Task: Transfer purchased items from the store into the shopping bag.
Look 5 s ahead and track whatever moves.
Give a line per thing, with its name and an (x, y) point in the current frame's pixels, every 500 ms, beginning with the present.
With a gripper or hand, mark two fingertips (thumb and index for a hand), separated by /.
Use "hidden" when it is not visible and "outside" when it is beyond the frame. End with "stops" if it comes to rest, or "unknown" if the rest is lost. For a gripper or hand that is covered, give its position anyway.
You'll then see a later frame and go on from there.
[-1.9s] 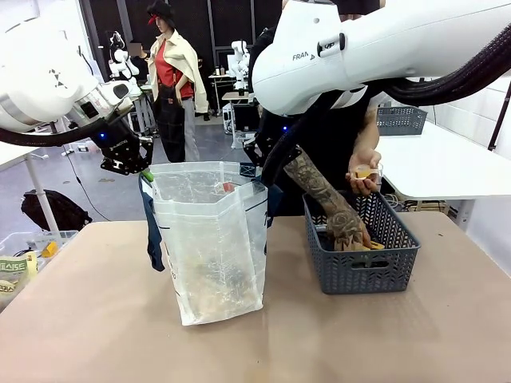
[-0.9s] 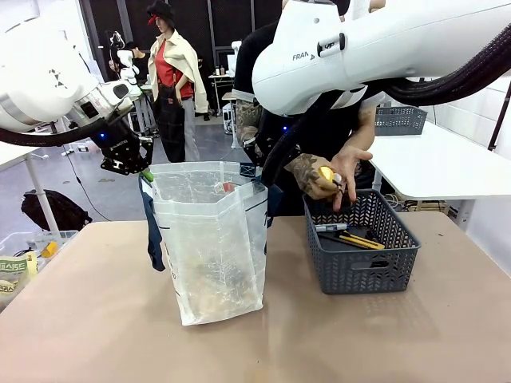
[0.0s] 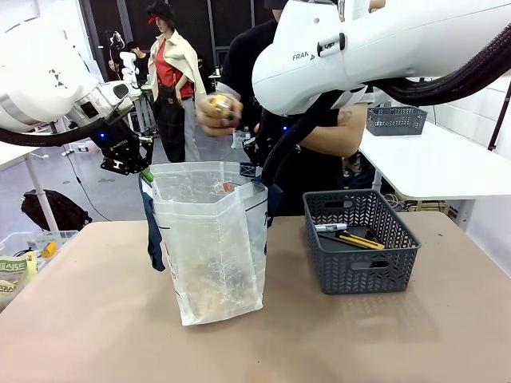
small yellow and clear container: (223, 105) (208, 259) (212, 286) (213, 296) stops
yellow utility knife: (360, 241) (360, 241) (360, 241) (360, 241) (362, 241) (357, 235) (368, 251) (346, 206) (323, 161) hidden hidden
thin black pen: (339, 239) (339, 239) (339, 239) (339, 239) hidden hidden hidden hidden (335, 145) (309, 150) hidden
hand on the left: (237, 106)/(233, 122) (219, 251)/(205, 267) (220, 190)/(210, 208) (303, 207)/(294, 220) (351, 238)/(347, 250) (365, 235)/(356, 250) (382, 246)/(373, 254) (358, 202)/(361, 212) (334, 159)/(348, 169) (306, 146)/(320, 157) (294, 147)/(300, 161)
hand on the right: (271, 130)/(265, 142) (314, 141)/(298, 164) (324, 144)/(308, 164) (359, 146)/(343, 161) (384, 152)/(366, 161) (389, 153)/(370, 162) (386, 153)/(365, 161) (365, 183)/(357, 191) (344, 214)/(348, 220) (337, 230)/(344, 237) (316, 168)/(316, 177)

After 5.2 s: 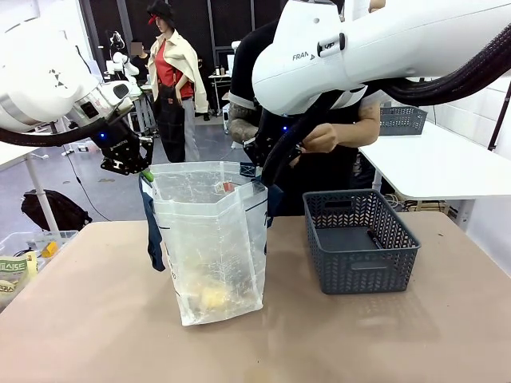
yellow utility knife: hidden hidden (204, 244) (217, 281) (217, 281) (217, 281) hidden hidden hidden hidden hidden
black marker with pink tip: (375, 240) (375, 240) (375, 240) (363, 225) (347, 200) hidden hidden hidden hidden hidden hidden
hand on the left: (291, 146)/(294, 162) (242, 183)/(236, 201) (205, 211)/(192, 231) (221, 168)/(210, 187) (251, 120)/(246, 133) (272, 128)/(269, 141) (264, 123)/(256, 137) (256, 118)/(244, 133) (273, 142)/(262, 152) (308, 185)/(300, 186) (314, 190)/(304, 204)
hand on the right: (305, 136)/(302, 146) (336, 185)/(343, 194) (361, 229)/(378, 236) (354, 224)/(368, 231) (321, 174)/(325, 181) (301, 137)/(296, 147) (325, 147)/(319, 157) (348, 158)/(341, 167) (363, 163)/(354, 171) (372, 165)/(361, 172) (375, 180)/(384, 195)
robot's left gripper: (151, 181)/(151, 181) (151, 181)/(151, 181) (151, 181)/(151, 181) (151, 181)/(151, 181) (151, 181)/(151, 181) (151, 181)/(151, 181) (151, 181)/(151, 181) (151, 181)/(151, 181) (160, 179)/(160, 179) (168, 182)/(168, 182) (176, 178)/(176, 178)
robot's right gripper: (263, 178)/(263, 178) (263, 178)/(263, 178) (263, 178)/(263, 178) (263, 178)/(263, 178) (263, 178)/(263, 178) (263, 178)/(263, 178) (263, 178)/(263, 178) (263, 179)/(263, 179) (260, 187)/(260, 187) (256, 186)/(256, 186) (237, 184)/(236, 184)

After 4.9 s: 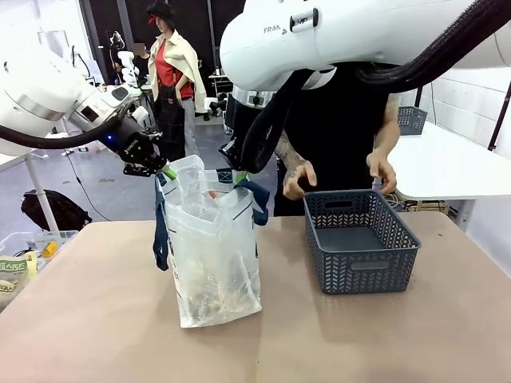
translucent shopping bag with blue handles: (212, 243) (213, 246) (211, 247) (209, 248) (211, 250) (213, 252) (214, 253) stops
dark gray plastic basket: (360, 243) (360, 243) (373, 186) (394, 148) (404, 135) (425, 141) (448, 151) stops
dark gray plastic basket: (397, 120) (397, 120) (397, 120) (397, 120) (397, 120) (397, 120) (397, 120) (397, 120) (397, 120) (405, 126) (414, 131)
hand on the left: (315, 184)/(303, 196) (314, 215)/(307, 236) (321, 164)/(325, 191) (370, 136)/(382, 154) (389, 126)/(400, 139) (416, 133)/(425, 146) (447, 144)/(456, 156) (449, 146)/(457, 159) (413, 148)/(418, 162) (370, 192)/(366, 197) (355, 210)/(348, 213)
hand on the right: (374, 175)/(382, 191) (377, 203)/(394, 207) (370, 157)/(378, 156) (374, 128)/(378, 125) (372, 114)/(378, 117) outside outside outside outside outside outside
second person's hand: outside outside outside outside outside outside outside outside (389, 108)/(391, 103) (396, 117)/(399, 111) (405, 126)/(409, 120)
robot's left gripper: (175, 179)/(175, 179) (185, 179)/(184, 179) (189, 181)/(189, 182) (194, 179)/(191, 183) (202, 175)/(194, 186) (207, 178)/(199, 188) (210, 180)/(201, 189) (207, 186)/(206, 187) stops
robot's right gripper: (240, 183)/(240, 183) (229, 194)/(228, 194) (221, 189)/(221, 189) (215, 187)/(215, 188) (212, 186)/(212, 187) (211, 190)/(210, 190) (208, 191)/(207, 191) (208, 189)/(207, 190) (208, 190)/(207, 190) (209, 177)/(201, 184) (234, 147)/(208, 158)

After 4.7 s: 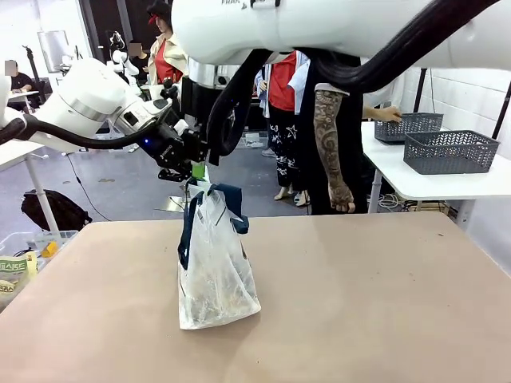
translucent shopping bag with blue handles: (216, 255) (216, 255) (215, 255) (214, 255) (150, 238) (69, 227) (49, 229) (46, 210) (58, 225) stops
dark gray plastic basket: (408, 128) (419, 134) (421, 136) (422, 137) hidden hidden hidden hidden hidden hidden hidden
hand on the left: (353, 210)/(346, 211) (356, 211)/(349, 214) (377, 194)/(376, 202) (403, 173)/(409, 185) (402, 177)/(406, 188) (402, 178)/(405, 188) (398, 179)/(399, 189) (388, 181)/(385, 191) (366, 221)/(358, 229) (372, 218)/(363, 227) (371, 218)/(363, 228)
second person's hand: (399, 120)/(402, 115) (409, 129)/(414, 123) (390, 133)/(395, 127) (363, 135)/(368, 129) (360, 140)/(365, 136) (360, 140)/(365, 136) (360, 140)/(365, 136) outside outside outside outside
robot's left gripper: (205, 187)/(205, 187) (205, 186)/(204, 186) (201, 185)/(201, 185) (191, 183)/(191, 183) (148, 167)/(147, 167) (69, 154)/(69, 154) (38, 162)/(38, 162) (43, 150)/(42, 151) (57, 140)/(40, 149) (111, 102)/(78, 117) (184, 181)/(149, 185)
robot's right gripper: (212, 167)/(198, 176) (269, 137)/(236, 145) (384, 166)/(342, 156) (414, 188)/(370, 171) (411, 185)/(367, 167) stops

